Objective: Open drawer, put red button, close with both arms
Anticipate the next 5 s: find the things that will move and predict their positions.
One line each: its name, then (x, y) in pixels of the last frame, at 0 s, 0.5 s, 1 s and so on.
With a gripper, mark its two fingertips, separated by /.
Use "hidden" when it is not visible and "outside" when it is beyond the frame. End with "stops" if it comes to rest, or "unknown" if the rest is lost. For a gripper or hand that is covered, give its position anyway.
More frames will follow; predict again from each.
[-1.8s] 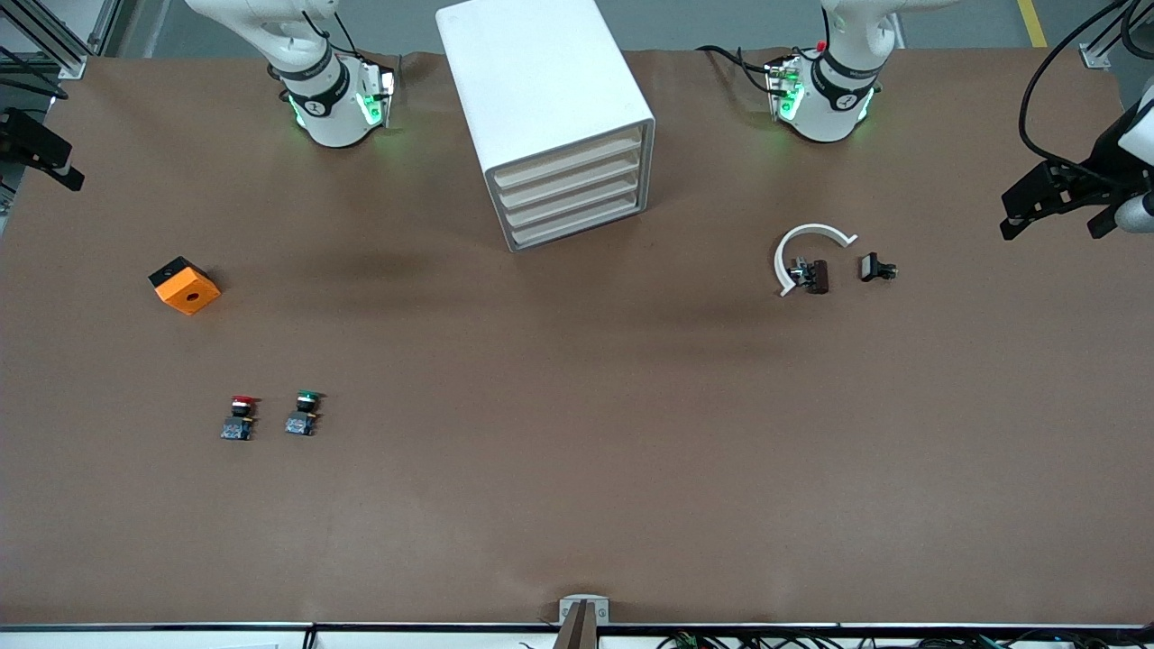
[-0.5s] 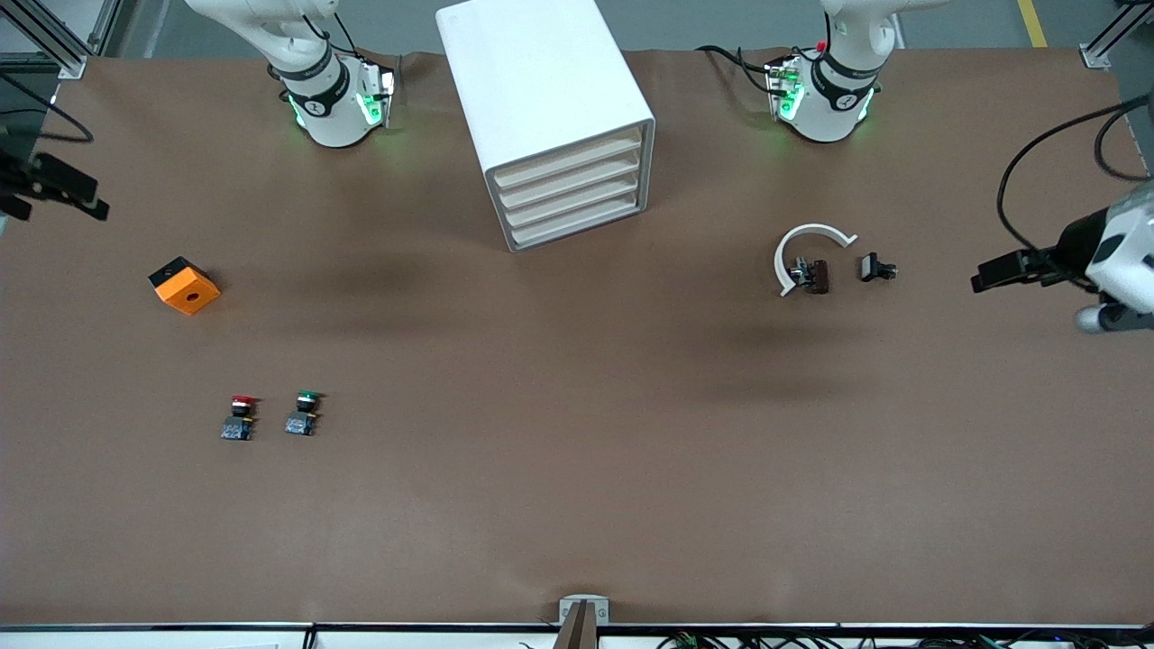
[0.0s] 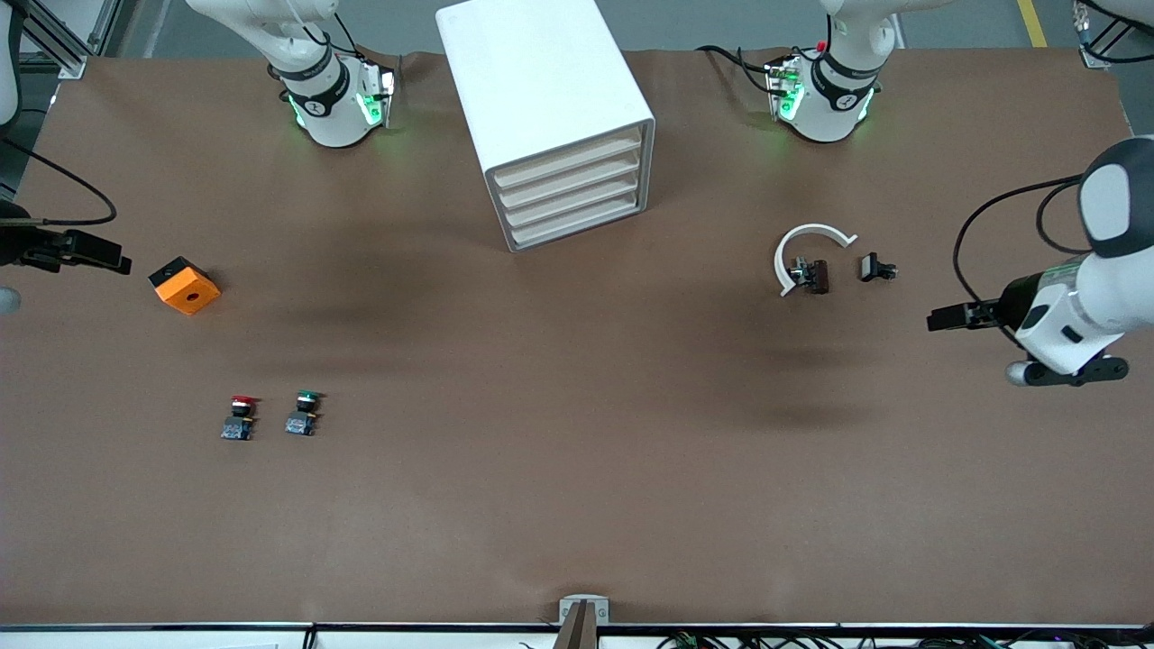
red push button: (240, 418) (240, 418) (240, 418) (240, 418) (240, 418) (240, 418) (240, 418) (245, 417) (249, 417) (252, 405) (268, 378)
robot's left gripper: (931, 325)/(987, 320) (856, 343)/(907, 330) (758, 354)/(795, 318) (700, 347)/(721, 298) (662, 295)/(675, 246) (637, 264)/(641, 224) (611, 225)/(613, 199) (608, 194)/(609, 177) (600, 173)/(601, 158) (598, 159)/(598, 155) (599, 160)/(599, 157)
robot's right gripper: (68, 270)/(132, 272) (101, 303)/(160, 309) (168, 377)/(221, 382) (201, 422)/(249, 427) (204, 425)/(249, 432) (219, 425)/(263, 432) (226, 430)/(262, 432) (235, 433)/(255, 435) (247, 433)/(266, 435) (249, 422)/(268, 426) (248, 394)/(267, 399)

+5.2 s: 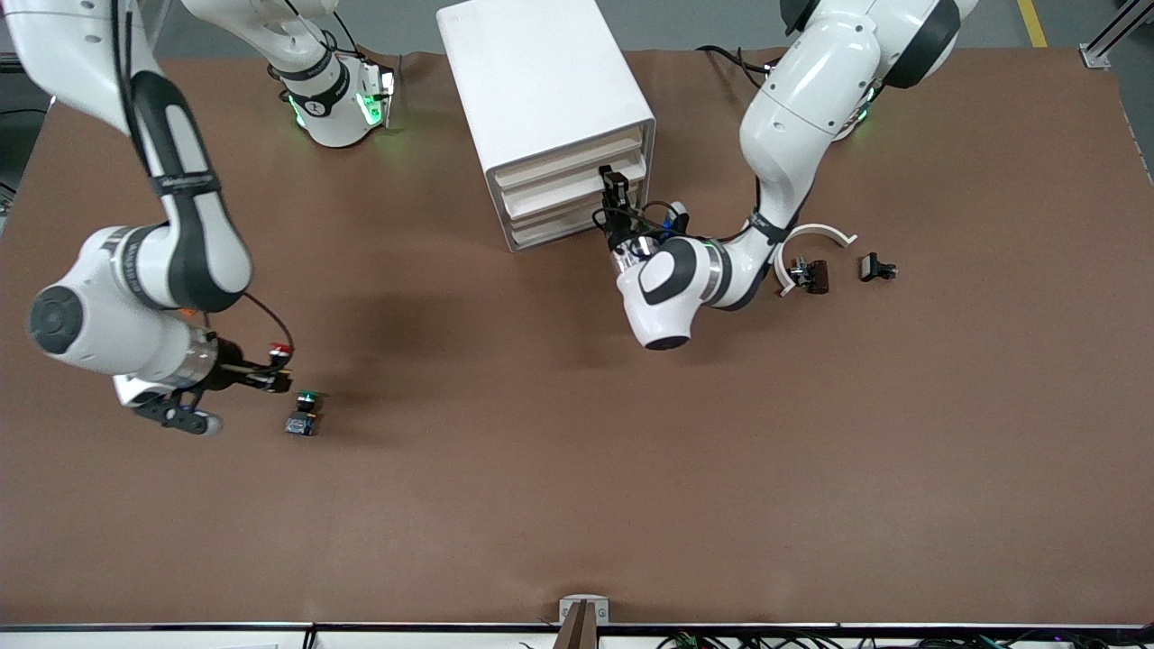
red push button: (276, 366) (360, 338) (445, 309) (518, 277) (559, 235) (577, 219) (585, 216) (591, 227) stops
white cabinet drawer: (552, 135) (560, 157) (569, 179) (575, 195) stops
robot's left gripper: (603, 168)/(603, 165) (622, 209)/(623, 206) (630, 223)/(630, 219) (627, 243)/(630, 216) (632, 283)/(642, 241) (638, 322)/(668, 278) (665, 351)/(710, 323) (684, 359)/(734, 336) (692, 381)/(742, 357) (681, 399)/(729, 375) (622, 351)/(670, 333)
robot's right gripper: (268, 381)/(287, 387) (373, 356)/(393, 365) (449, 331)/(467, 342) (504, 286)/(521, 300) (547, 239)/(562, 255) (561, 216)/(575, 232) (567, 214)/(581, 230) (574, 221)/(590, 239) (548, 205)/(587, 242) (395, 240)/(454, 265) (193, 288)/(262, 291)

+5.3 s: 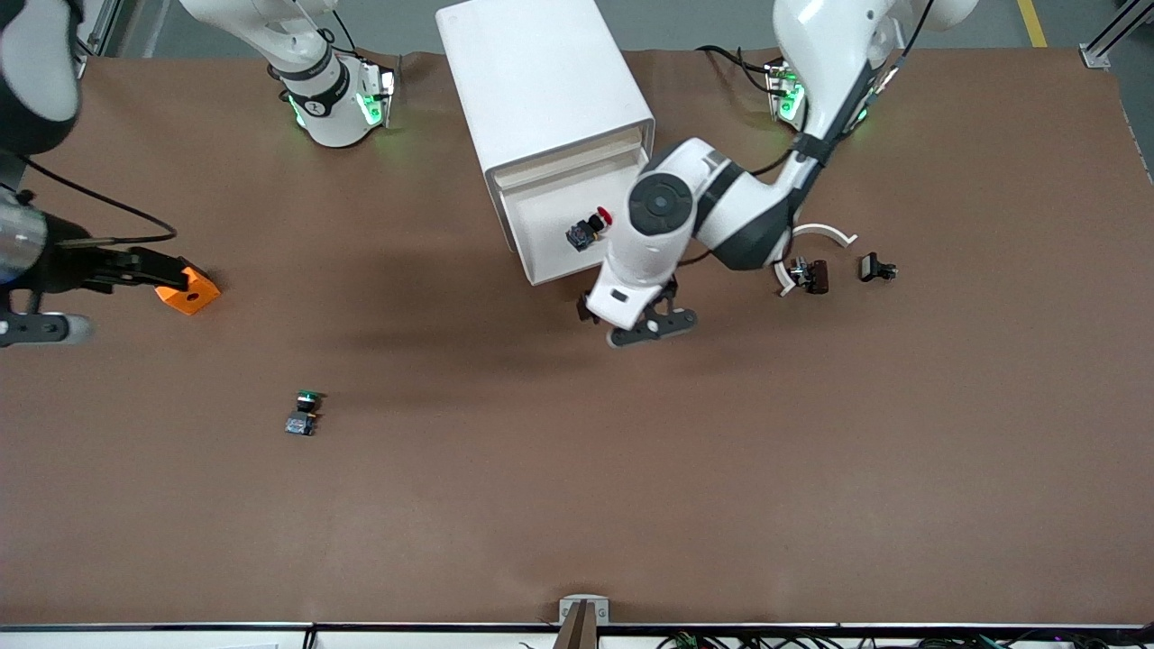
white cabinet drawer: (575, 197) (569, 180) (562, 163) (557, 149) (552, 139) (548, 128) stops
robot's left gripper: (597, 319)/(647, 305) (573, 285)/(622, 277) (553, 259)/(602, 255) (534, 230)/(582, 228) (519, 212)/(566, 207) (516, 210)/(563, 203) (518, 226)/(565, 217) (572, 302)/(621, 287) (663, 364)/(708, 338) (779, 372)/(820, 337) (896, 326)/(950, 309)
robot's right gripper: (124, 289)/(192, 287) (82, 285)/(150, 285) (78, 280)/(145, 280) (26, 254)/(99, 256) (4, 225)/(81, 226) (38, 203)/(109, 203) (40, 193)/(111, 193) (37, 192)/(108, 192) stops

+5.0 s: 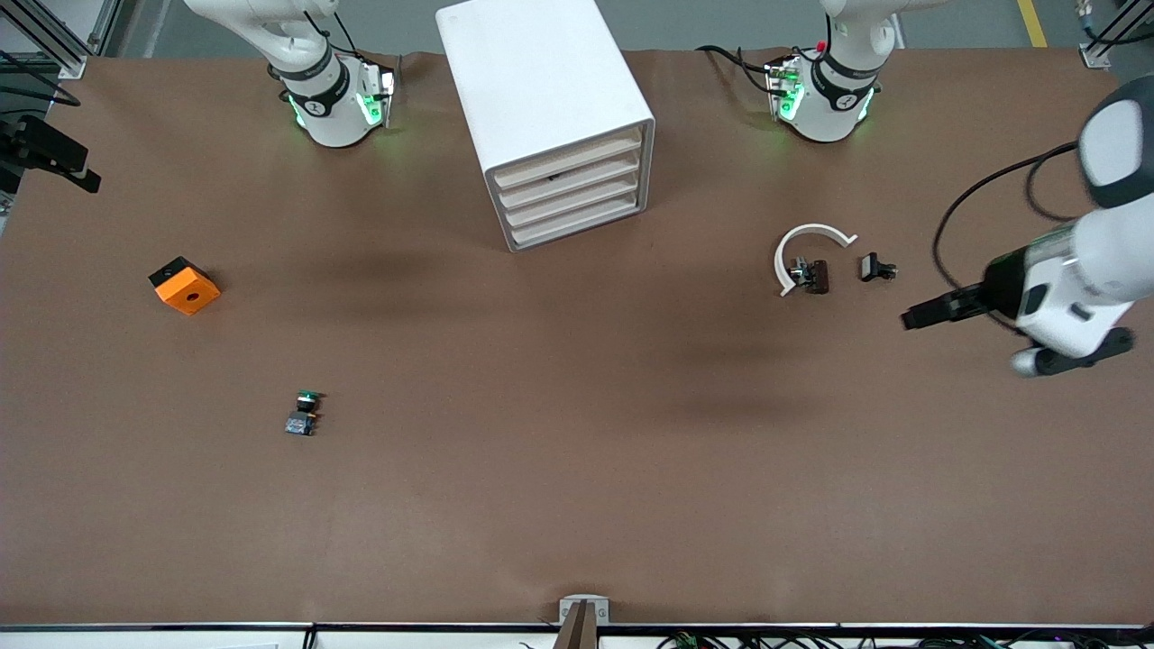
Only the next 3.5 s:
robot's left gripper: (907, 322)/(961, 306) (987, 265)/(1047, 262) (1008, 266)/(1074, 267) (1022, 275)/(1092, 276) (1016, 282)/(1086, 282) (998, 286)/(1069, 286) (999, 286)/(1071, 286) (1007, 283)/(1081, 280)

